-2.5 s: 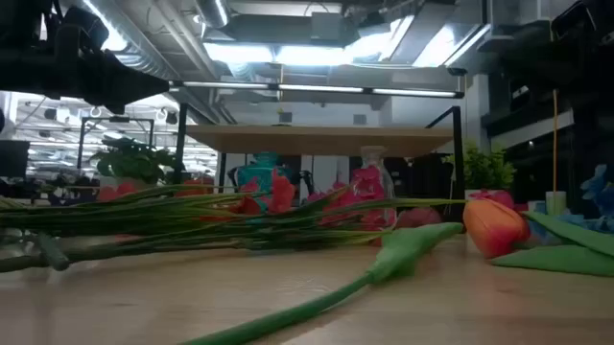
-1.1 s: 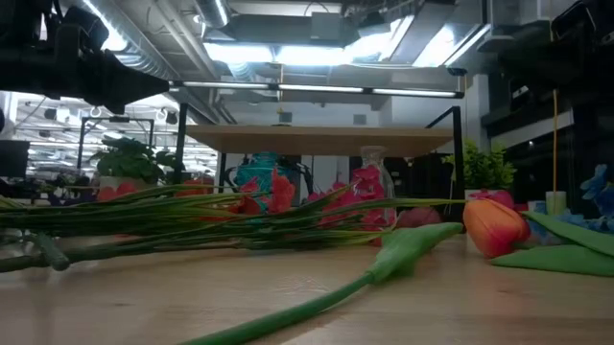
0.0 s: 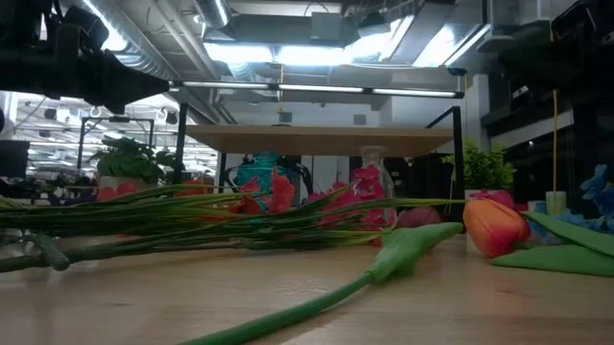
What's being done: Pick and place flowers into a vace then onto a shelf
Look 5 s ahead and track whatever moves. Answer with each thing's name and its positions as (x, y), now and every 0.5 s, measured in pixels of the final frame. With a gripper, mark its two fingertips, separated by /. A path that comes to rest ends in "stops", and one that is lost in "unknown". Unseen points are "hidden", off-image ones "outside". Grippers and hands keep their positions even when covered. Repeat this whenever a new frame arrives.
robot's left gripper: (169, 88)/(169, 88) (169, 88)/(169, 88) (169, 88)/(169, 87) (169, 88)/(169, 87) (163, 70)/(163, 70) (177, 71)/(177, 71) (193, 75)/(193, 75) (205, 59)/(205, 59) (220, 65)/(220, 65) (224, 72)/(224, 72) (226, 73)/(226, 72)
robot's right gripper: (506, 55)/(503, 57) (506, 55)/(503, 57) (506, 55)/(503, 57) (506, 52)/(503, 54) (500, 44)/(500, 45) (478, 27)/(477, 27) (462, 44)/(462, 44) (493, 39)/(493, 39) (551, 49)/(551, 49) outside outside

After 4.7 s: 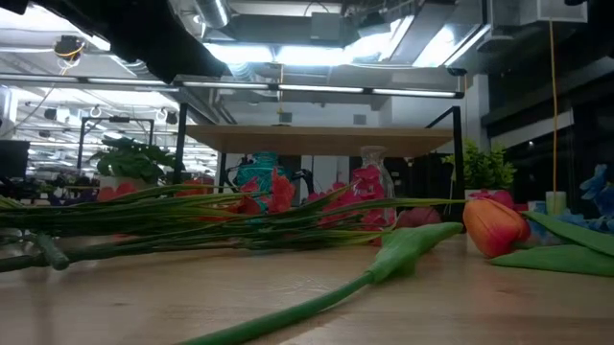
blue flower bunch: (587, 213) (587, 213) (587, 213) (587, 213) (587, 213) (587, 213) (586, 210) (583, 206) (580, 201) (572, 177) (559, 140)

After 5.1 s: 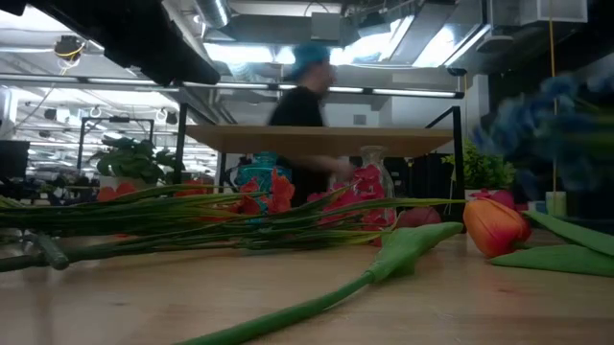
blue flower bunch: (556, 132) (532, 29) (559, 20) (561, 22) (514, 37) (461, 44) (427, 46) (397, 48) (381, 48) (376, 48) (366, 48)
robot's left gripper: (219, 80)/(219, 80) (219, 79)/(219, 79) (235, 46)/(235, 46) (244, 28)/(243, 24) (267, 24)/(267, 4) (289, 3)/outside (358, 7)/outside (391, 2)/outside (391, 0)/outside outside outside

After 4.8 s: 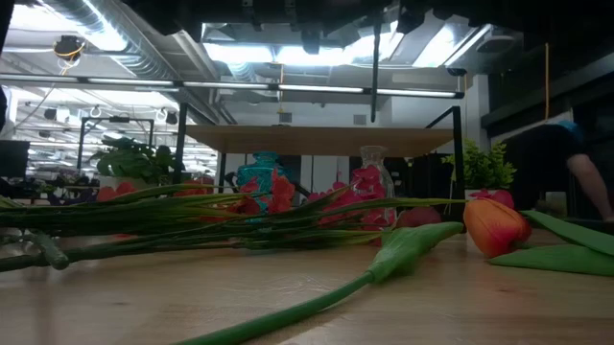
blue flower bunch: (376, 48) (341, 42) (302, 44) (283, 48) (287, 51) (296, 59) (303, 69) (304, 69) (304, 70) (302, 71) (308, 79)
robot's left gripper: outside outside (318, 9)/(318, 9) (292, 61)/(292, 60) (292, 76)/(293, 75) (295, 109)/(296, 109) (298, 120)/(299, 120) (298, 120)/(299, 119) (296, 120)/(297, 119) (294, 125)/(296, 125) (295, 135)/(298, 135)
robot's right gripper: outside outside outside (436, 6)/(436, 6) (436, 5)/(435, 5) (434, 12)/(433, 12) (433, 16)/(432, 17) stops

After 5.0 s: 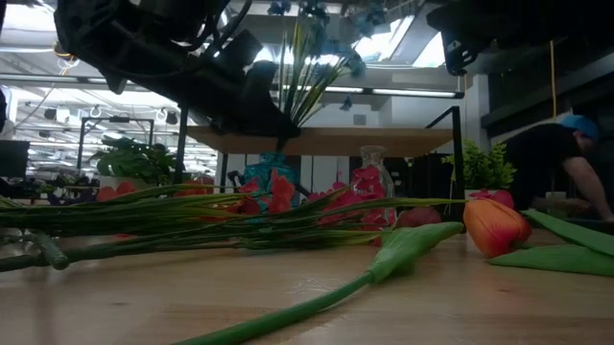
robot's left gripper: (295, 135)/(298, 135) (289, 137)/(295, 137) (283, 131)/(292, 131) (254, 104)/(260, 101) (237, 68)/(236, 58) (213, 75)/(214, 64) (163, 119)/(167, 107) (66, 186)/(63, 180) (82, 184)/(85, 178) (62, 221)/(63, 222) (59, 238)/(60, 242)
robot's right gripper: (434, 19)/(433, 19) (434, 21)/(433, 21) (434, 21)/(434, 21) (434, 21)/(433, 22) (434, 21)/(433, 22) (434, 20)/(433, 21) (434, 23)/(434, 23) (438, 36)/(437, 36) stops

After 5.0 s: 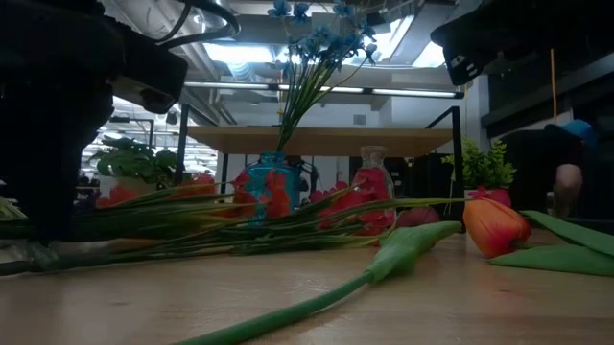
red-orange flower bunch: (158, 213) (178, 203) (192, 154) (178, 96) (178, 49) (191, 40) (206, 47) (219, 40) (236, 40) (259, 46) (265, 46)
robot's left gripper: (59, 238)/(60, 242) (63, 236)/(63, 236) (87, 165)/(87, 165) (81, 109)/(81, 108) (117, 66)/(117, 66) (161, 60)/(161, 59) (205, 55)/(205, 54) (227, 1)/outside outside (285, 8)/(285, 7) (273, 7)/(273, 6)
robot's right gripper: (438, 37)/(437, 38) (438, 37)/(437, 38) (438, 37)/(437, 38) (439, 40)/(438, 41) (438, 37)/(437, 38) (440, 35)/(440, 35) (445, 31)/(444, 31) (444, 27)/(443, 27) (442, 22)/(442, 22) (445, 31)/(444, 31) (438, 22)/(437, 23)

